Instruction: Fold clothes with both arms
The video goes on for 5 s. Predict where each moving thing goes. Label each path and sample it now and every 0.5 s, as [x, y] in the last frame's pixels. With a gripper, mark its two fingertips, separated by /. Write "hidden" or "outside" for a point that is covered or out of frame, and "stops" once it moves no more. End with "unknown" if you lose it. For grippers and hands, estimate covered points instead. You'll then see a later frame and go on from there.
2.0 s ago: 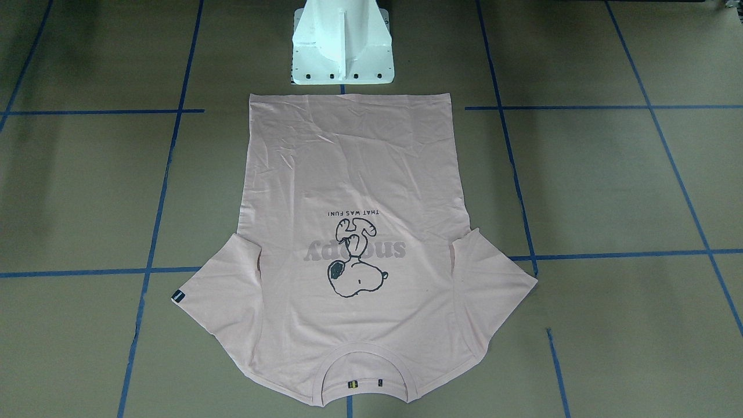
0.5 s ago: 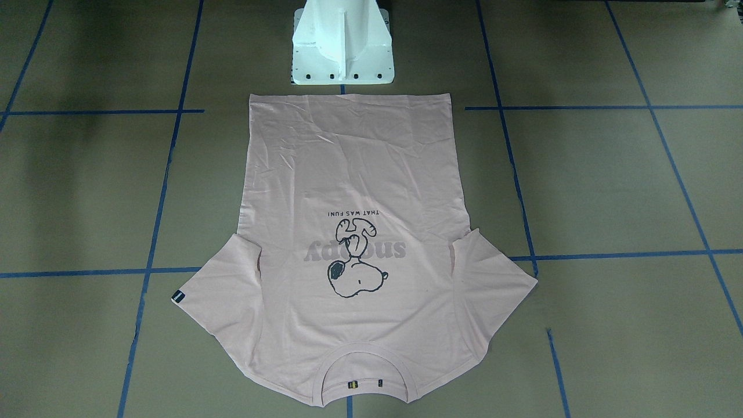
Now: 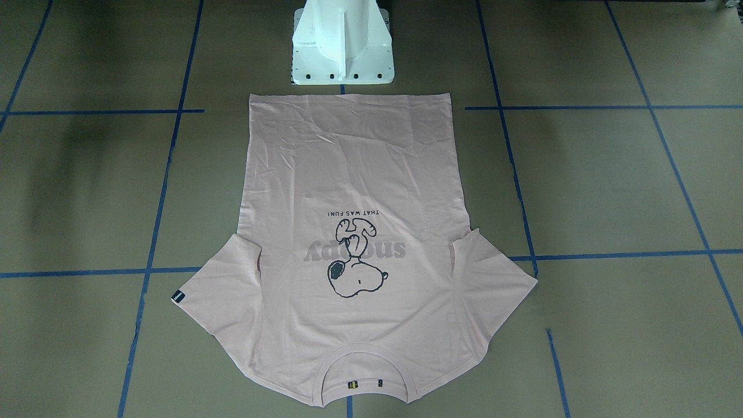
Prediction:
robot's right gripper: outside [52, 304]/outside [167, 309]/[119, 312] [190, 311]/[160, 313] [194, 304]/[164, 305] [193, 299]/[165, 301] [189, 300]/[170, 301] [184, 301]/[182, 301] [208, 293]/[207, 293] [275, 284]/[274, 284] [307, 289]/[290, 287]

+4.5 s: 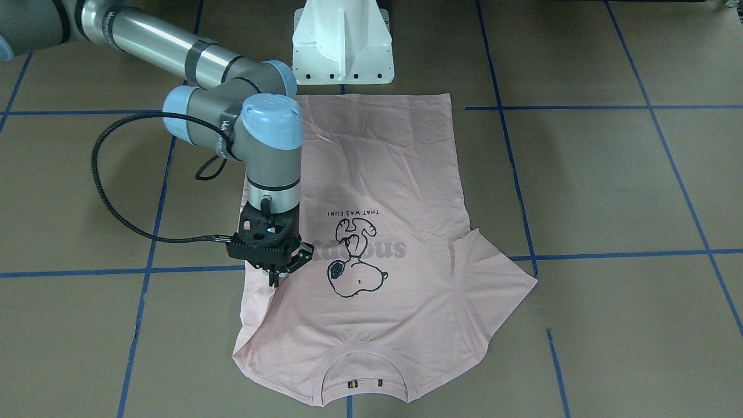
robot's left gripper: outside outside outside/[713, 225] [667, 260]/[621, 242] [584, 277]/[554, 272] [557, 287]/[531, 285] [551, 290]/[527, 288] [543, 287]/[522, 286] [535, 284]/[517, 282] [522, 283]/[522, 283] [501, 280]/[501, 280]
robot's right gripper: [276, 285]/[275, 284] [307, 289]/[289, 287] [303, 296]/[252, 295] [153, 281]/[92, 293] [35, 255]/outside [25, 249]/outside stops

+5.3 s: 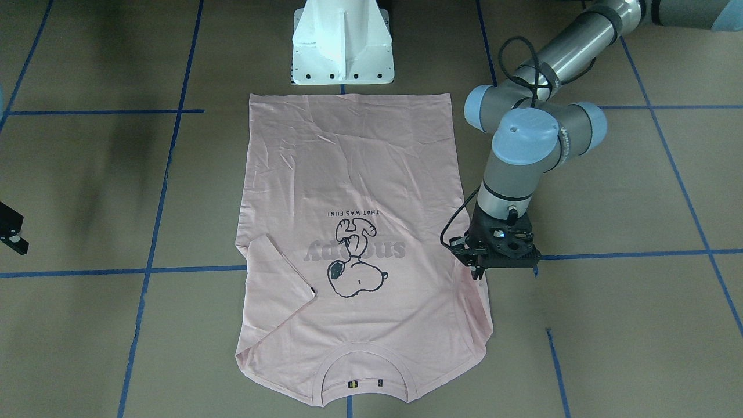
robot's left gripper: [476, 277]/[475, 277] [439, 270]/[438, 270] [429, 256]/[410, 256] [449, 205]/[404, 197] [448, 147]/[407, 136] [448, 113]/[418, 109] [457, 107]/[434, 106] [456, 105]/[438, 105] [452, 103]/[438, 102] [443, 101]/[442, 101] [441, 99]/[440, 99]
robot's right gripper: [24, 252]/outside [26, 253]/outside [50, 249]/outside [163, 191]/[116, 202] [239, 123]/[200, 128] [258, 94]/[223, 97] [262, 87]/[228, 90] [264, 85]/[230, 89] [265, 84]/[231, 88] [266, 82]/[233, 86] [267, 86]/[239, 87]

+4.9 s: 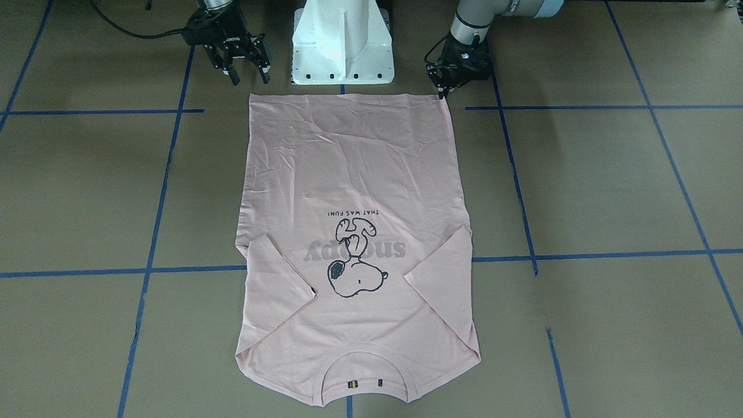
pink Snoopy T-shirt: [355, 248] [355, 248] [355, 248] [355, 248] [355, 248] [355, 248] [356, 240] [357, 224] [358, 209] [359, 200] [359, 193]
robot's left gripper: [441, 99]/[440, 99] [439, 97]/[438, 97] [438, 97]/[438, 97] [438, 97]/[438, 97] [438, 97]/[438, 97] [438, 96]/[437, 96] [437, 95]/[437, 95] [436, 93]/[436, 93] [432, 46]/[431, 46] outside [441, 40]/[441, 39]
robot's right gripper: [268, 83]/[238, 85] [264, 96]/[239, 96] [264, 100]/[242, 100] [264, 100]/[245, 100] [263, 101]/[245, 101] [260, 102]/[248, 102] [260, 102]/[252, 102] [258, 102]/[257, 102] [246, 71]/[246, 71] [228, 22]/[227, 22] [248, 70]/[247, 70]

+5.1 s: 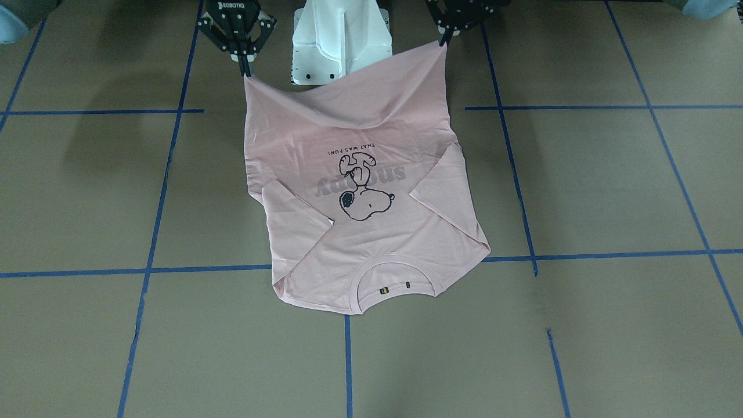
pink Snoopy T-shirt: [359, 193] [364, 205] [370, 217] [375, 229] stops
robot's left gripper: [443, 48]/[442, 48] [471, 133]/[470, 133] [503, 214]/[502, 214] [521, 256]/[507, 255] [545, 232]/[500, 224] [521, 171]/[483, 166] [479, 149]/[454, 148] [471, 150]/[449, 149] [466, 151]/[449, 150] [462, 150]/[451, 150] [460, 150]/[453, 150]
robot's right gripper: [250, 79]/[249, 79] [266, 185]/[265, 185] [273, 260]/[272, 260] [277, 308]/[257, 306] [275, 303]/[227, 303] [270, 295]/[221, 296] [268, 294]/[219, 295] stops

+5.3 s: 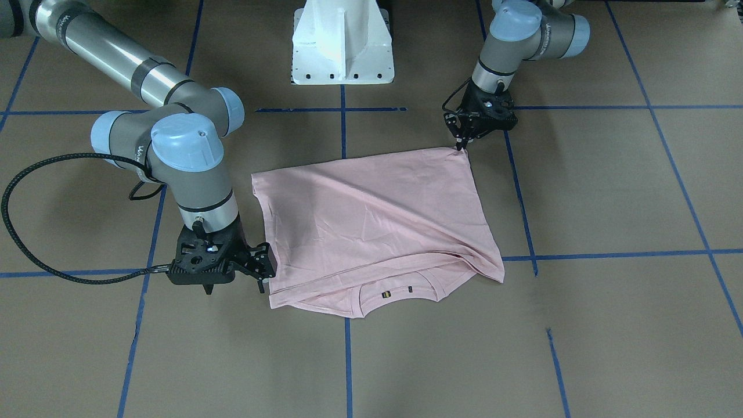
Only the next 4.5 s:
pink Snoopy T-shirt: [375, 229] [395, 249] [416, 269] [431, 289] [441, 307] [445, 313] stops
robot's left gripper: [459, 150]/[459, 150] [489, 176]/[488, 176] [538, 264]/[538, 264] [566, 367]/[566, 367] [591, 386]/[567, 382] [614, 367]/[559, 353] [611, 365]/[556, 350] [604, 361]/[550, 347] stops
robot's right gripper: [263, 291]/[214, 292] [263, 291]/[214, 292] [264, 291]/[215, 292] [264, 290]/[215, 292] [280, 288]/[233, 286] [342, 273]/[304, 266] [367, 253]/[333, 246] [366, 240]/[341, 234] [367, 233]/[343, 227] [360, 232]/[347, 229]

